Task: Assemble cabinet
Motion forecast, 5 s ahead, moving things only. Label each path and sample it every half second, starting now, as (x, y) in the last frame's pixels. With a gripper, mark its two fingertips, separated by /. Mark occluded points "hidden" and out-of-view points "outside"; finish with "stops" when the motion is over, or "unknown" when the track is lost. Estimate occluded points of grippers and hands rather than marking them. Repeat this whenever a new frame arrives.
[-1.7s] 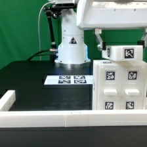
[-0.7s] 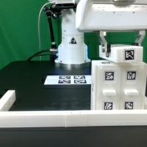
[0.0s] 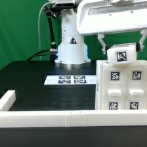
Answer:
gripper: (110, 53)/(135, 51) (109, 54)/(131, 51) (112, 55)/(128, 53) (115, 54)/(126, 52) (114, 47)/(132, 41) (113, 44)/(135, 36) (107, 42)/(143, 35) (105, 42)/(141, 37) (110, 41)/(134, 40) (112, 39)/(127, 41) (126, 40)/(117, 41)

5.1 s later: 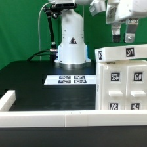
gripper: (127, 42)/(116, 42) (123, 50)/(112, 48) (119, 53)/(112, 51) (116, 53)/(114, 51) (110, 53)/(119, 52) (109, 54)/(128, 54) (110, 54)/(132, 55) (111, 54)/(136, 55) (118, 55)/(140, 55) (123, 55)/(139, 55) (130, 55)/(135, 56)

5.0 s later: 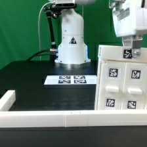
white cabinet top: (125, 54) (122, 56) stops
white cabinet body with doors: (123, 87) (120, 89) stops
gripper: (130, 55)/(135, 56) (131, 51)/(139, 52) (132, 48)/(142, 47) (127, 43)/outside (122, 44)/outside (111, 44)/(146, 38) (111, 43)/(142, 37) (118, 46)/(130, 42) (117, 47)/(121, 44) (119, 56)/(111, 52) (112, 56)/(109, 53)

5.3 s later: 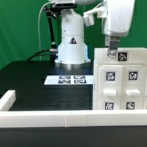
white cabinet top: (121, 56) (120, 56) (122, 56) (122, 57) (122, 56) (122, 56) (122, 55) (122, 54) (122, 53) (123, 53) (125, 52)
white cabinet body with doors: (120, 89) (120, 90) (120, 90) (120, 90) (119, 90) (119, 88) (119, 87) (119, 86) (118, 85) (119, 84) (120, 82)
gripper: (111, 56)/(109, 53) (106, 55)/(115, 53) (104, 54)/(124, 53) (105, 53)/(128, 54) (109, 53)/(133, 54) (118, 53)/(138, 54) (122, 53)/(138, 54) (130, 52)/(136, 54) (133, 52)/(132, 54) (134, 51)/(133, 54) (140, 51)/(135, 54)

